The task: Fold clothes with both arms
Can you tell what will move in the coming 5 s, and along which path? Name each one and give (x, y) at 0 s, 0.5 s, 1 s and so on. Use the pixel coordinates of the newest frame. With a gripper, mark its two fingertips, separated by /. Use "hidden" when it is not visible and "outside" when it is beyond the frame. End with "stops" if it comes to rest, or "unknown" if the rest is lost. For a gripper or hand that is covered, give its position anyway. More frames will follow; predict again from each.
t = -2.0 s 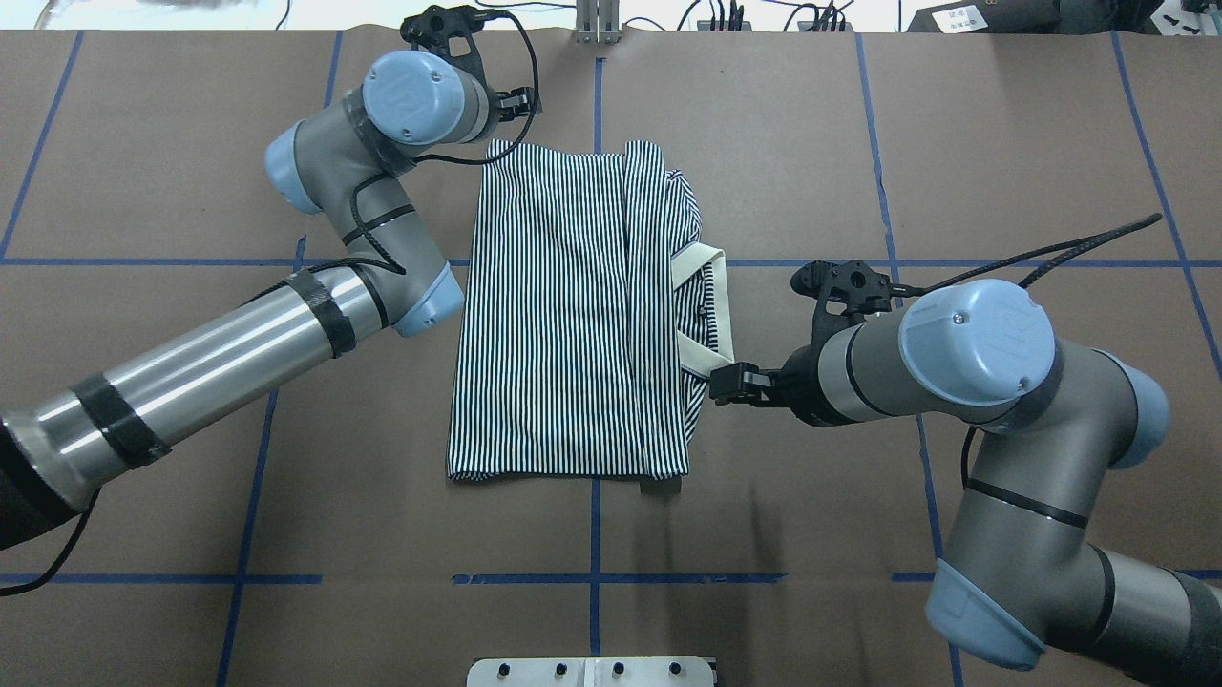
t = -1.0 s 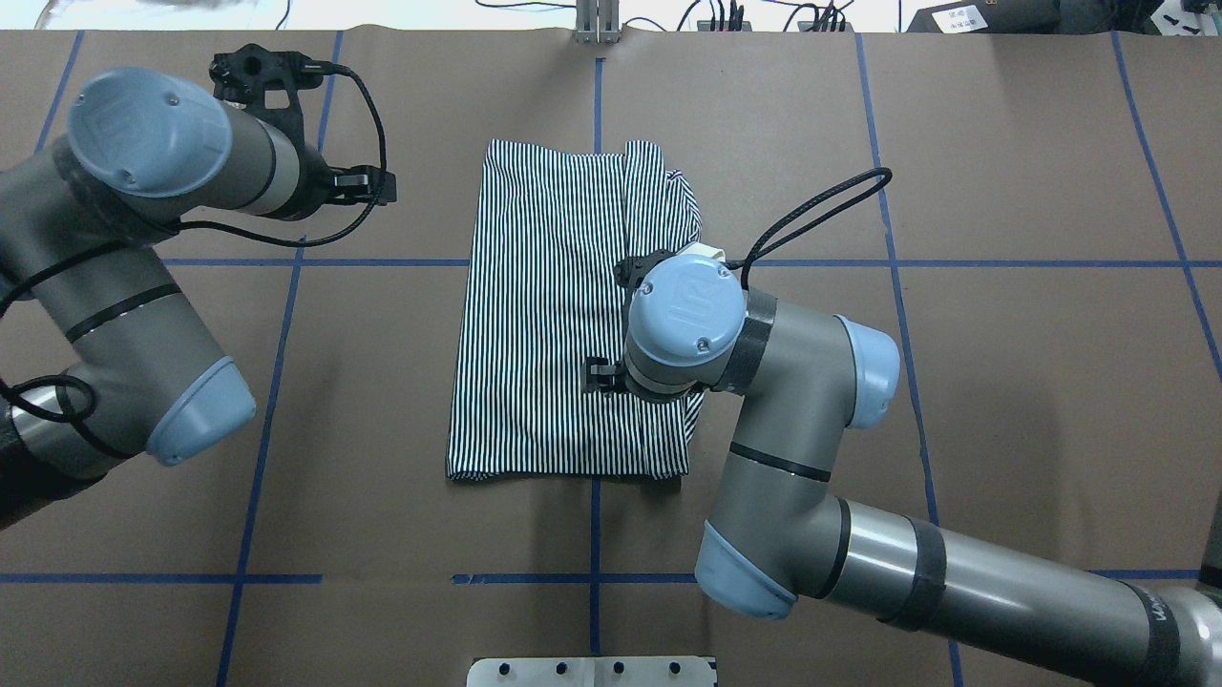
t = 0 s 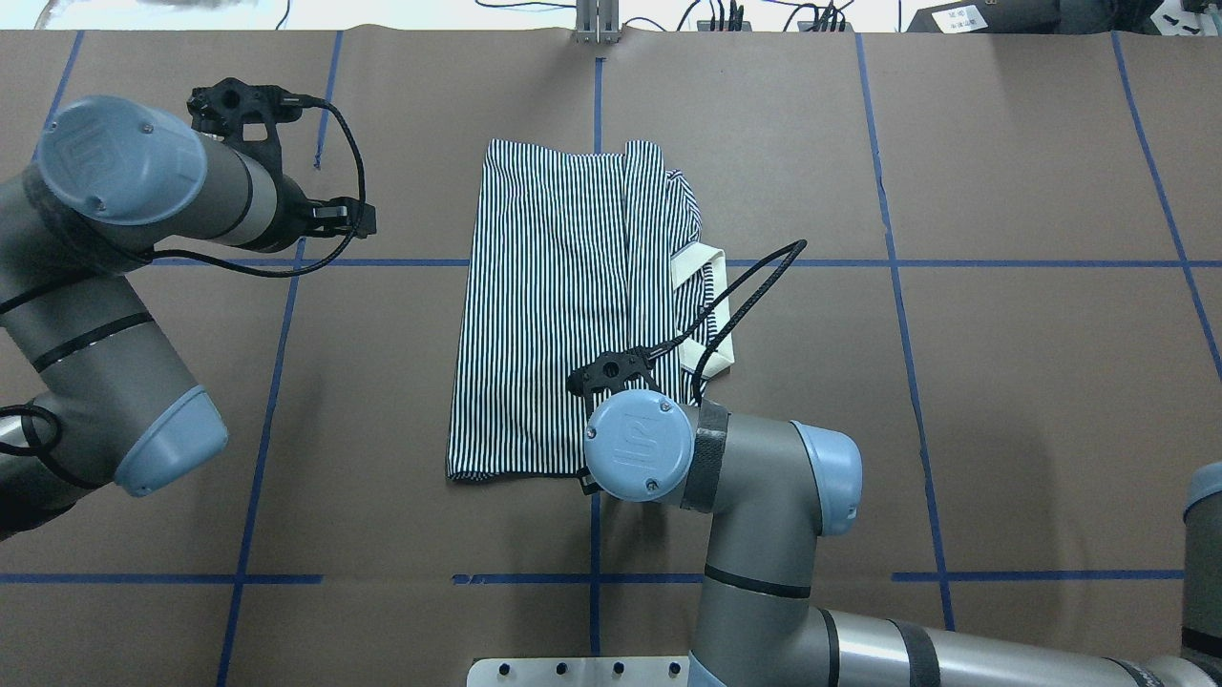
robot's left gripper: (282, 231)/(361, 229) (291, 246)/(369, 242) (295, 251)/(373, 247) stops
robot's right gripper: (623, 472)/(667, 455) (638, 464)/(667, 453) (667, 455)/(668, 454) (693, 448)/(694, 448) (716, 447)/(718, 447) (682, 419)/(732, 399) (643, 419)/(709, 391) (657, 432)/(722, 403) (707, 410)/(772, 382) (782, 377)/(848, 345) (655, 303)/(719, 273)

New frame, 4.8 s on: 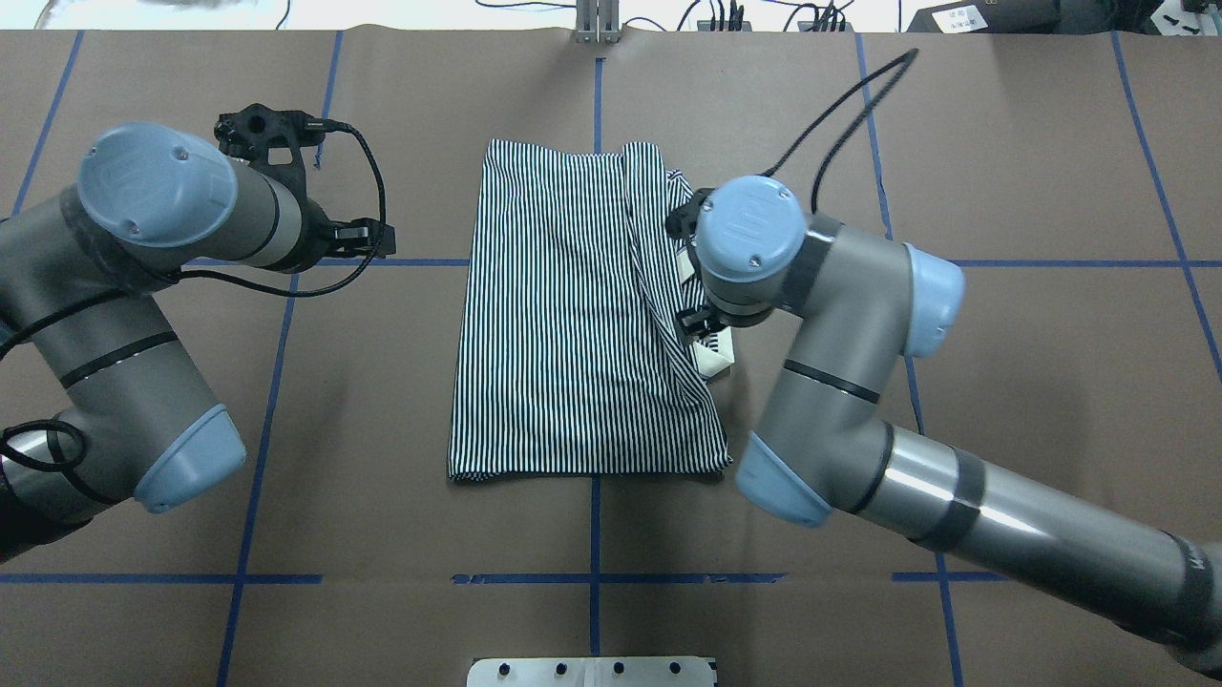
robot's left gripper: (301, 253)/(379, 250) (297, 255)/(375, 252) (297, 255)/(375, 252) (301, 253)/(378, 250) (303, 252)/(380, 249) (301, 253)/(379, 250) (297, 256)/(374, 253) (294, 256)/(372, 254) (294, 258)/(371, 255) (295, 257)/(372, 255) (315, 283)/(391, 272)
robot's right gripper: (705, 333)/(770, 302) (636, 290)/(697, 261) (642, 302)/(702, 273) (658, 299)/(717, 270) (824, 259)/(886, 222) (770, 214)/(834, 180) (650, 185)/(711, 156) (628, 204)/(685, 173) (651, 198)/(706, 167) (720, 145)/(777, 113) (727, 172)/(789, 154)

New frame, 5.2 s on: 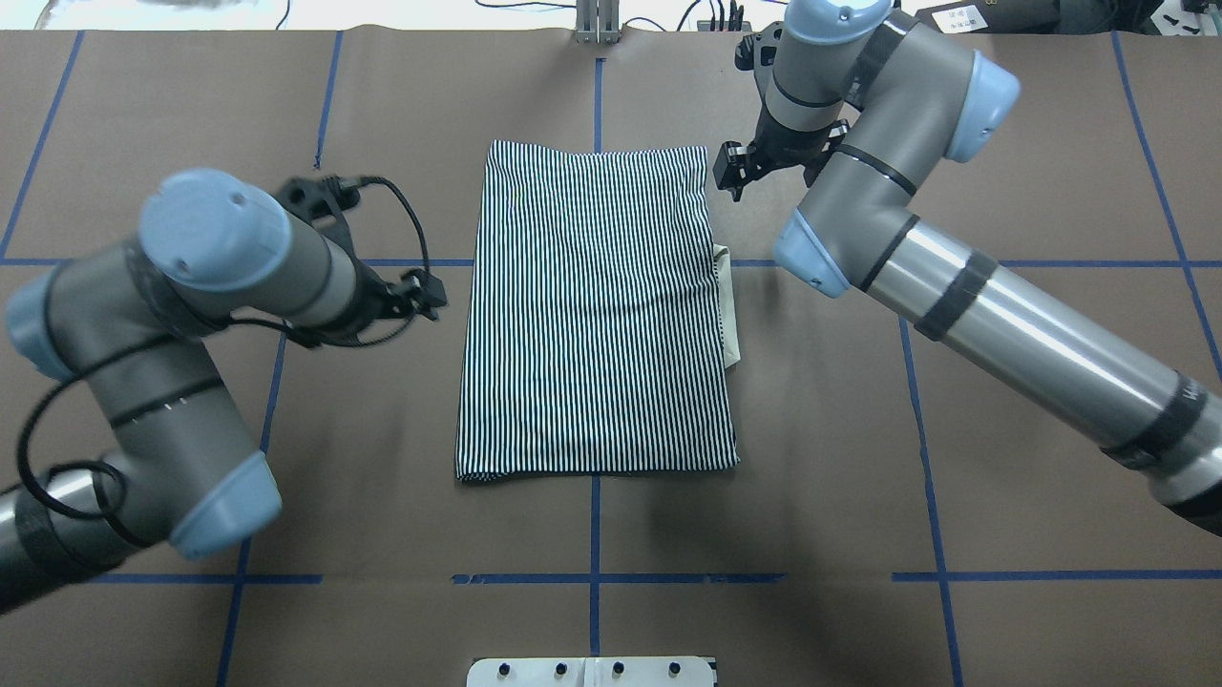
robot's left gripper: (358, 334)/(431, 312) (421, 441)/(486, 403) (437, 471)/(497, 431) (446, 469)/(496, 435) (479, 452)/(481, 451) (476, 451)/(477, 450) stops
robot's right gripper: (738, 196)/(805, 183) (779, 241)/(856, 234) (778, 252)/(856, 249) (778, 253)/(856, 251) (776, 254)/(854, 253) (729, 309)/(808, 322) (659, 406)/(728, 442) (658, 427)/(715, 474) (647, 421)/(700, 470) (646, 422)/(698, 470) (656, 430)/(696, 466)

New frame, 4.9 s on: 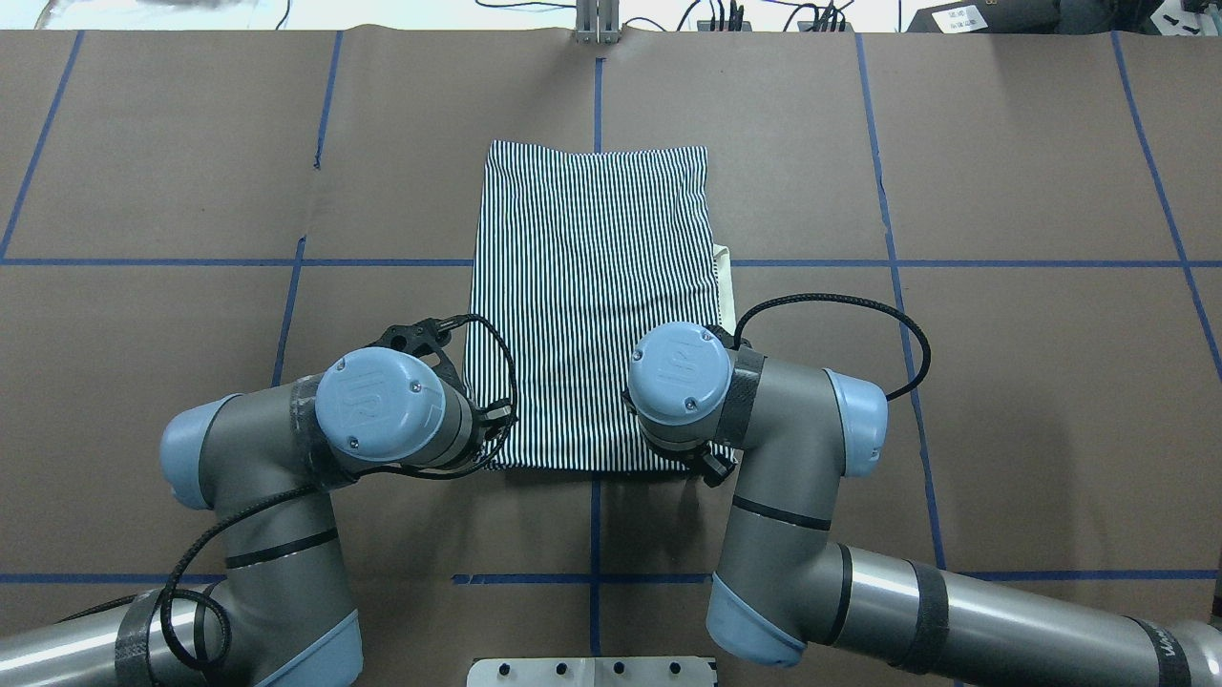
striped shirt with white collar: (598, 313) (600, 313) (599, 316) (588, 357) (581, 389) (584, 348) (582, 328) (582, 308) stops
robot's left gripper: (475, 442)/(476, 441) (474, 442)/(476, 441) (476, 442)/(478, 442) (470, 475)/(471, 474) (468, 539)/(470, 539) (456, 401)/(457, 400) (460, 328)/(462, 327) (430, 225)/(459, 211) (380, 195)/(443, 171) (323, 173)/(392, 153) (311, 165)/(382, 146)
robot's right gripper: (654, 427)/(698, 468) (668, 443)/(682, 457) (666, 441)/(669, 445) (669, 456)/(672, 459) (667, 509)/(671, 513) (661, 387)/(664, 390) (641, 291)/(645, 293) (636, 194)/(655, 206) (620, 148)/(679, 177) (593, 217)/(660, 219) (611, 244)/(673, 225)

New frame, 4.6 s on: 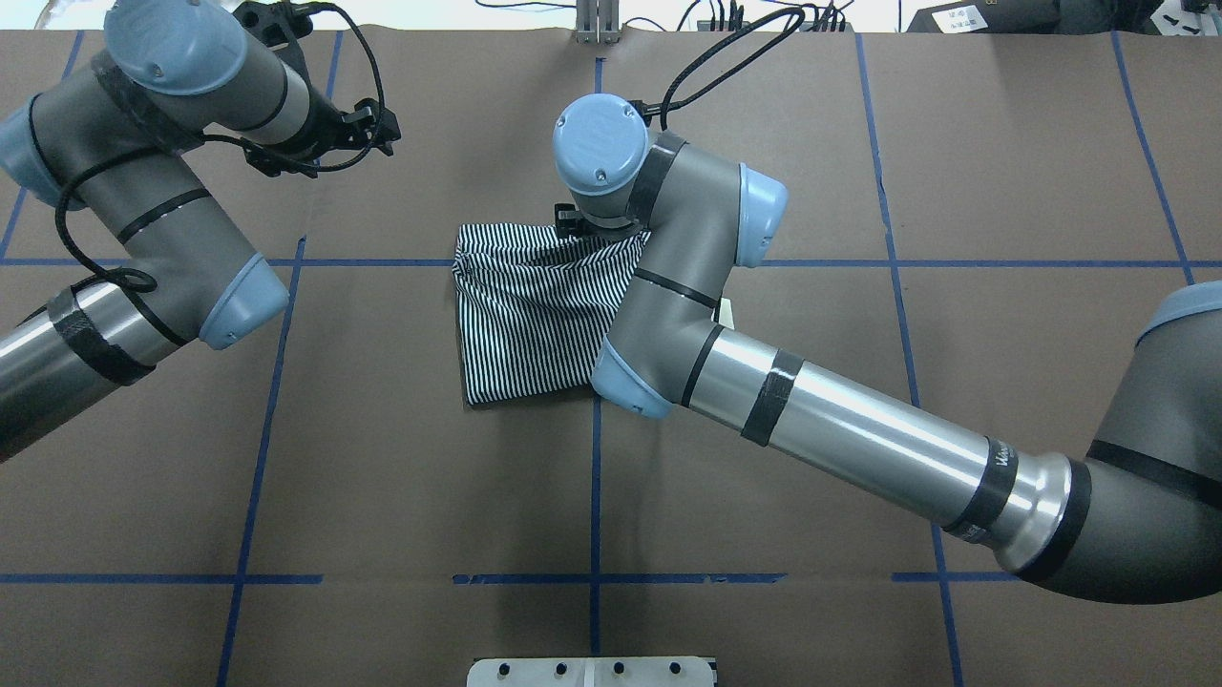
robot's left gripper: (316, 169)/(386, 149) (310, 164)/(380, 144) (307, 162)/(377, 142) (226, 99)/(301, 86) outside/(31, 72) outside outside outside outside outside outside
robot's right gripper: (591, 236)/(658, 229) (627, 234)/(687, 213) (693, 172)/(751, 143) (759, 108)/(824, 86) (1025, 106)/(1096, 86) outside outside outside outside outside outside

